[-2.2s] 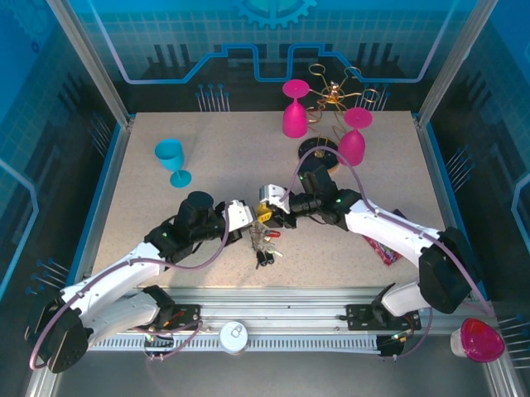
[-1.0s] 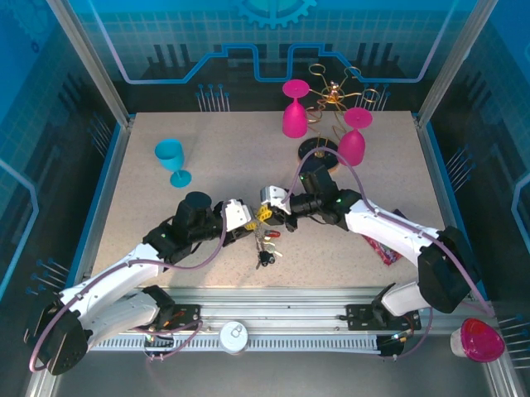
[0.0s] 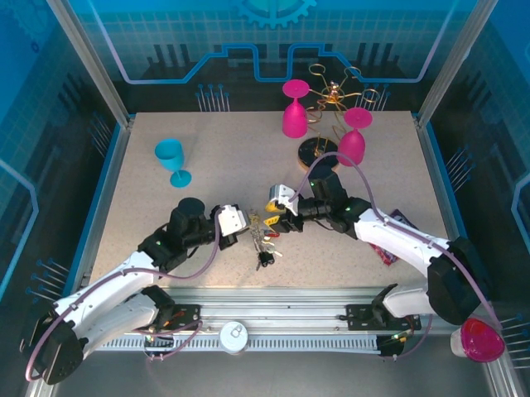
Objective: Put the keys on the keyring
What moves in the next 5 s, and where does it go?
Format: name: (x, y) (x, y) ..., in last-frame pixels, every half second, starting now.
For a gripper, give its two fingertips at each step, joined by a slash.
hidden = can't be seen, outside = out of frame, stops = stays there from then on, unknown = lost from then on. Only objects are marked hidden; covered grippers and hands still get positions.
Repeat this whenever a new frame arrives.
robot's right gripper: (266, 222)/(267, 211) (261, 222)/(262, 217) (261, 220)/(261, 219) (259, 219)/(259, 216) (264, 220)/(264, 210) (259, 221)/(259, 218) (259, 217)/(259, 217) (259, 218)/(259, 217) (265, 221)/(266, 211) (262, 215)/(262, 215) (263, 216)/(263, 216)

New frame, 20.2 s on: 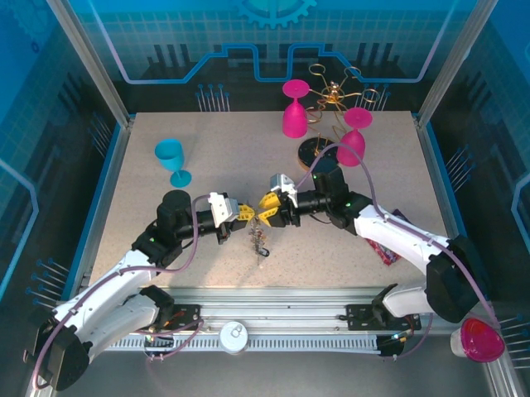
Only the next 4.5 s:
large metal keyring with tagged keys: (258, 234) (258, 232) (254, 232) (256, 232) (256, 232) (258, 232) (257, 225) (210, 220) (227, 222) (243, 224)
robot's left gripper: (254, 213)/(254, 213) (254, 213)/(254, 213) (254, 212)/(255, 212) (253, 209)/(253, 210) (253, 213)/(253, 213) (250, 206)/(254, 216) (209, 181)/(229, 193) (167, 177)/(192, 175) (180, 181)/(204, 181) (176, 186)/(200, 186)
robot's right gripper: (260, 217)/(260, 207) (263, 231)/(263, 219) (255, 223)/(256, 214) (260, 217)/(260, 216) (263, 212)/(263, 212) (264, 210)/(264, 210) (253, 203)/(253, 203) (224, 200)/(225, 200) (274, 220)/(274, 220) (307, 232)/(308, 224)

